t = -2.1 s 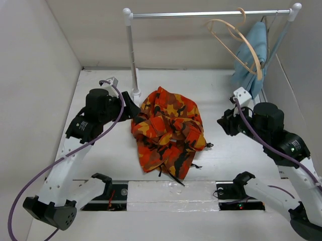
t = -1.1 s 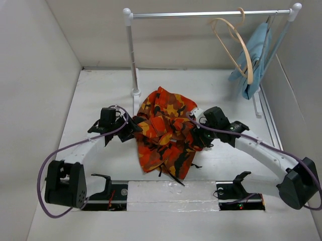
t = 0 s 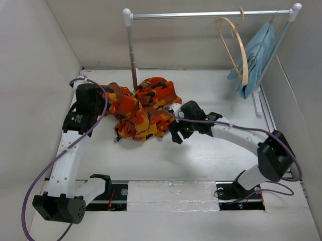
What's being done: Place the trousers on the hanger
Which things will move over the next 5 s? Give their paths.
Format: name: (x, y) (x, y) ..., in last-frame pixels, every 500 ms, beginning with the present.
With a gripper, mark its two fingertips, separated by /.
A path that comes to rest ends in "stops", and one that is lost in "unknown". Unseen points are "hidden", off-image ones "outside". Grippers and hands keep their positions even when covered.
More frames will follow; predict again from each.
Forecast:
orange camouflage trousers: (141, 108) (138, 106) (134, 102) (156, 112) (150, 122) (151, 125) (152, 129) (153, 130) (158, 133) (164, 136) (165, 137)
robot's left gripper: (106, 102)/(107, 101) (103, 93)/(105, 92) (89, 69)/(91, 68) (98, 114)/(101, 113) (107, 120)/(114, 116) (133, 120)/(142, 118) (149, 132)/(155, 132) (173, 155)/(179, 158) (196, 166)/(201, 171) (205, 144)/(214, 150) (119, 105)/(127, 99)
robot's right gripper: (173, 140)/(181, 132) (158, 135)/(167, 133) (173, 114)/(173, 114) (216, 103)/(226, 102) (177, 156)/(182, 149) (190, 157)/(191, 156) (185, 152)/(195, 147) (208, 131)/(218, 131) (224, 123)/(224, 123) (229, 110)/(234, 112) (193, 143)/(196, 142)

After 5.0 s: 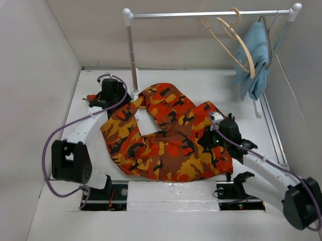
orange camouflage trousers: (165, 137) (165, 137) (165, 137) (164, 136) (163, 135) (162, 136) (162, 138) (162, 139) (162, 140) (162, 140) (175, 132)
robot's left gripper: (122, 103)/(130, 98) (94, 113)/(100, 105) (92, 116)/(97, 110) (90, 105)/(95, 100) (93, 101)/(93, 100) (69, 105)/(70, 104) (67, 135)/(70, 129) (105, 109)/(113, 102) (110, 109)/(112, 107) (110, 106)/(111, 105) (96, 85)/(97, 84)
robot's right gripper: (197, 142)/(198, 141) (169, 158)/(174, 153) (169, 159)/(174, 154) (169, 162)/(174, 157) (166, 162)/(172, 157) (170, 162)/(175, 154) (182, 149)/(182, 149) (188, 142)/(193, 137) (213, 140)/(224, 142) (230, 126)/(230, 126) (256, 119)/(258, 121)

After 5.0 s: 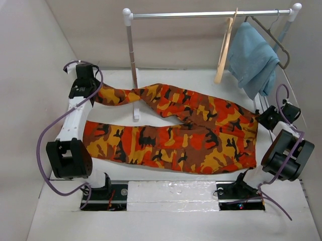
orange camouflage trousers: (176, 132) (174, 132) (172, 132) (171, 132) (170, 131) (171, 130) (173, 130) (174, 130) (174, 128) (174, 125) (174, 125)
robot's left gripper: (95, 86)/(96, 85) (90, 95)/(91, 94) (82, 93)/(84, 91) (106, 102)/(113, 96) (126, 125)/(135, 121) (118, 120)/(126, 115) (108, 119)/(112, 114) (114, 137)/(115, 135) (117, 128)/(117, 127) (109, 127)/(112, 123) (74, 145)/(76, 137)
robot's right gripper: (256, 118)/(259, 121) (237, 116)/(243, 118) (214, 136)/(222, 135) (237, 129)/(246, 133) (248, 130)/(252, 133) (261, 118)/(261, 118) (238, 117)/(241, 119) (188, 147)/(188, 147) (184, 143)/(184, 143) (178, 142)/(182, 140) (179, 148)/(183, 144)

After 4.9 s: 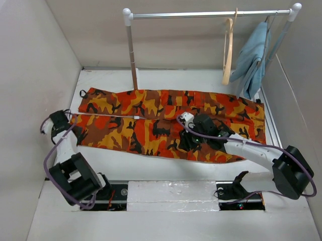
orange camouflage trousers: (174, 125) (174, 125) (174, 125) (177, 125) (179, 124) (180, 124) (180, 124) (180, 121) (179, 114) (177, 105) (177, 104)
robot's left gripper: (77, 141)/(80, 133) (74, 149)/(76, 141) (79, 140)/(79, 139) (79, 117)/(80, 116) (82, 104)/(83, 103) (93, 100)/(94, 99) (89, 100)/(90, 98) (83, 103)/(84, 102) (81, 98)/(82, 97) (83, 77)/(84, 76) (83, 98)/(93, 90)
robot's right gripper: (178, 147)/(182, 144) (182, 151)/(185, 147) (183, 150)/(187, 147) (204, 140)/(206, 139) (237, 135)/(239, 136) (266, 155)/(271, 163) (264, 152)/(268, 158) (268, 143)/(268, 143) (268, 111)/(268, 111) (267, 90)/(267, 90) (257, 91)/(263, 98)

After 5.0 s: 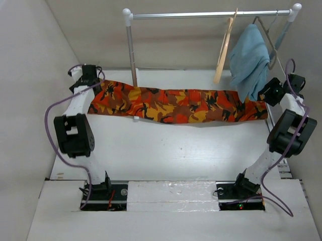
orange camouflage trousers: (177, 104) (177, 104) (177, 104) (178, 105) (183, 108) (184, 111) (184, 111) (183, 115) (181, 123) (180, 128) (179, 129)
robot's left gripper: (83, 100)/(93, 93) (101, 115)/(104, 112) (105, 118)/(108, 114) (103, 113)/(104, 112) (91, 123)/(92, 122) (99, 123)/(105, 117) (104, 114)/(105, 112) (93, 122)/(94, 120) (88, 129)/(89, 128) (82, 142)/(88, 135) (85, 136)/(89, 129)
robot's right gripper: (257, 92)/(263, 99) (260, 113)/(266, 119) (244, 116)/(248, 122) (242, 117)/(242, 117) (257, 127)/(257, 127) (255, 132)/(255, 132) (254, 131)/(254, 131) (255, 130)/(255, 130) (260, 135)/(260, 135) (264, 135)/(266, 138) (249, 127)/(249, 127)

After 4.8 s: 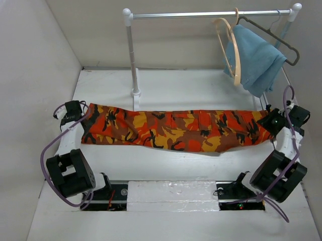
orange camouflage trousers: (179, 129) (179, 129) (179, 129) (179, 129) (179, 129) (179, 130) (178, 130) (178, 130) (178, 130) (178, 130) (171, 130)
robot's left gripper: (81, 137)/(87, 130) (85, 131)/(88, 128) (84, 132)/(87, 128) (85, 131)/(86, 130) (80, 124)/(81, 123) (77, 136)/(78, 135) (102, 112)/(105, 109) (173, 132)/(178, 132) (162, 139)/(167, 139) (162, 138)/(165, 138) (162, 141)/(163, 141)
robot's right gripper: (258, 122)/(259, 122) (230, 127)/(235, 129) (227, 130)/(232, 130) (225, 131)/(230, 132) (224, 133)/(229, 133) (227, 131)/(232, 132) (234, 124)/(242, 127) (249, 131)/(254, 139) (265, 133)/(268, 143) (270, 135)/(270, 136) (250, 115)/(250, 115)

